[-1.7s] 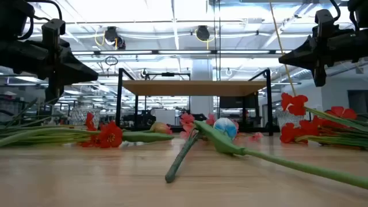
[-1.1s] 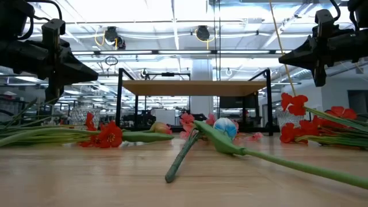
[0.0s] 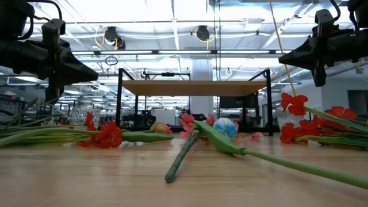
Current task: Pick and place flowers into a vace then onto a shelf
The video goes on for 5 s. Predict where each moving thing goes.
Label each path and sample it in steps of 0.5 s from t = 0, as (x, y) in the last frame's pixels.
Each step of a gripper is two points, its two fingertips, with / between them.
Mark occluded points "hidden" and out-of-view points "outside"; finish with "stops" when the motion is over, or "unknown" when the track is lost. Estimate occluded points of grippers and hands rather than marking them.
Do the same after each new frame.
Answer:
robot's left gripper: (98, 77)/(98, 74) (98, 77)/(98, 74) (100, 73)/(100, 71) (102, 50)/(102, 47) outside outside outside outside outside outside outside
robot's right gripper: (280, 59)/(280, 59) (280, 59)/(280, 59) (280, 58)/(280, 58) (281, 37)/(281, 37) (280, 37)/(280, 37) (280, 31)/(280, 32) (281, 34)/(280, 40) (279, 47)/(279, 54) stops

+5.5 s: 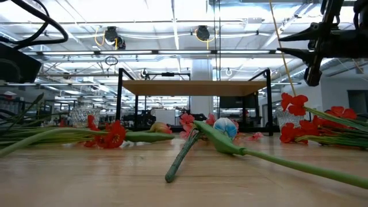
red flower bunch: (64, 133) (77, 101) (98, 52) (103, 26) (101, 23) (101, 26) (99, 39) (99, 44) (98, 45) (98, 53) (98, 60)
pink tulip: (101, 136) (121, 143) (151, 152) stops
robot's left gripper: outside (15, 111)/(17, 110) (68, 72)/(69, 71) (81, 49)/(82, 48) (88, 48)/(89, 47) (85, 50)/(86, 50) (83, 64)/(84, 63) (82, 68)/(84, 68) (83, 62)/(85, 62) (81, 65)/(83, 65) (85, 81)/(88, 80)
robot's right gripper: (279, 47)/(278, 54) (279, 50)/(278, 57) (279, 51)/(278, 57) (279, 51)/(278, 58) (279, 53)/(278, 60) (279, 54)/(279, 61) (279, 59)/(279, 66) (279, 59)/(279, 66) (279, 61)/(279, 68) (279, 64)/(280, 70) (280, 66)/(280, 72)

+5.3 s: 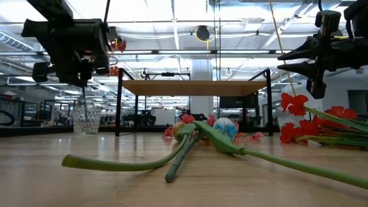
red flower bunch: (98, 64) (106, 68) (115, 72) (120, 75) stops
pink tulip: (151, 152) (151, 152) (151, 152) (151, 152) (151, 152) (151, 152) (151, 152) (148, 152) (136, 147) (124, 143) (116, 116)
pink flower bunch: (198, 137) (198, 137) (198, 137) (198, 137) (198, 137) (198, 137) (198, 137) (198, 137) (197, 137) (195, 137) (192, 128)
robot's left gripper: (85, 86)/(89, 86) (94, 89)/(101, 88) (84, 98)/(105, 93) (89, 89)/(107, 79) (133, 64)/(146, 41) (169, 84)/(187, 56) (164, 119)/(186, 103) (170, 128)/(192, 112) (173, 143)/(196, 128) (176, 138)/(187, 133) (180, 125)/(184, 123)
robot's right gripper: (280, 67)/(280, 74) (280, 71)/(280, 77) (280, 70)/(280, 77) (280, 70)/(280, 76) (280, 66)/(280, 73) (283, 64)/(283, 71) (282, 62)/(282, 69) (283, 66)/(283, 73) (284, 74)/(284, 81) stops

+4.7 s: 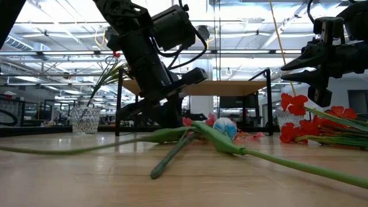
pink tulip: (120, 141) (113, 99) (108, 56) (106, 35) (103, 34) (111, 58) (124, 97) (135, 128) (133, 129) (132, 130) (130, 132)
pink flower bunch: (194, 137) (190, 122) (184, 106) (178, 97) (178, 95) (171, 104) (161, 123) (152, 138) stops
robot's left gripper: (179, 137)/(182, 136) (179, 97)/(181, 95) (157, 46)/(160, 44) (155, 31)/(158, 28) (157, 28)/(159, 25) (156, 21)/(158, 17) (136, 44)/(143, 35) (145, 32)/(147, 29) (107, 117)/(123, 100) (116, 127)/(127, 121) (126, 144)/(134, 138)
robot's right gripper: (284, 77)/(285, 84) (284, 77)/(285, 84) (284, 80)/(285, 86) (284, 81)/(285, 88) (284, 81)/(285, 88) (284, 82)/(285, 88) (283, 83)/(284, 89) (283, 87)/(284, 93) (283, 90)/(284, 96) (283, 90)/(284, 96) (284, 95)/(285, 101)

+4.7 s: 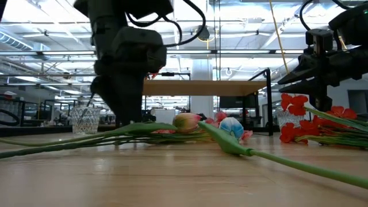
pink tulip: (131, 131) (130, 133) (127, 132) (115, 77) (98, 43) (93, 37) (92, 37) (93, 34) (94, 37) (98, 44) (102, 54)
robot's left gripper: (129, 125)/(138, 119) (129, 143)/(136, 139) (132, 134)/(133, 133) (139, 69)/(139, 68) (114, 23)/(114, 23) (99, 14)/(99, 13) (99, 29)/(99, 29) (99, 22)/(99, 22) (98, 20)/(99, 20) (103, 28)/(103, 28) (109, 39)/(109, 39)
robot's right gripper: (283, 92)/(284, 98) (284, 97)/(286, 103) (284, 99)/(286, 105) (285, 101)/(287, 106) (285, 103)/(287, 108) (285, 103)/(287, 108) (285, 106)/(287, 111) (286, 109)/(288, 114) (287, 111)/(289, 116) stops

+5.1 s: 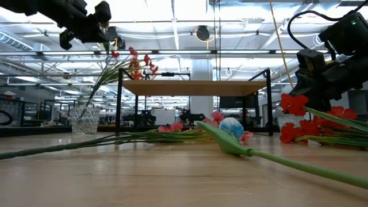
pink tulip: (103, 56) (103, 58) (100, 67) (97, 71) (100, 66) (101, 59) (105, 49) (105, 55) (106, 60) (107, 65) (107, 65)
robot's left gripper: (109, 41)/(109, 41) (109, 41)/(109, 41) (107, 55)/(108, 54) (104, 66)/(105, 65) (98, 70)/(107, 65) (107, 60)/(118, 49) (113, 48)/(122, 34) (103, 62)/(115, 48) (98, 66)/(115, 48) (106, 57)/(116, 27) (118, 20)/outside
robot's right gripper: (287, 112)/(290, 117) (287, 112)/(290, 117) (286, 112)/(288, 117) (285, 112)/(288, 117) (285, 112)/(288, 117) (279, 103)/(282, 108) (276, 94)/(278, 99) (274, 88)/(275, 93) (274, 88)/(275, 93) (272, 67)/(272, 74) (281, 51)/(282, 57)

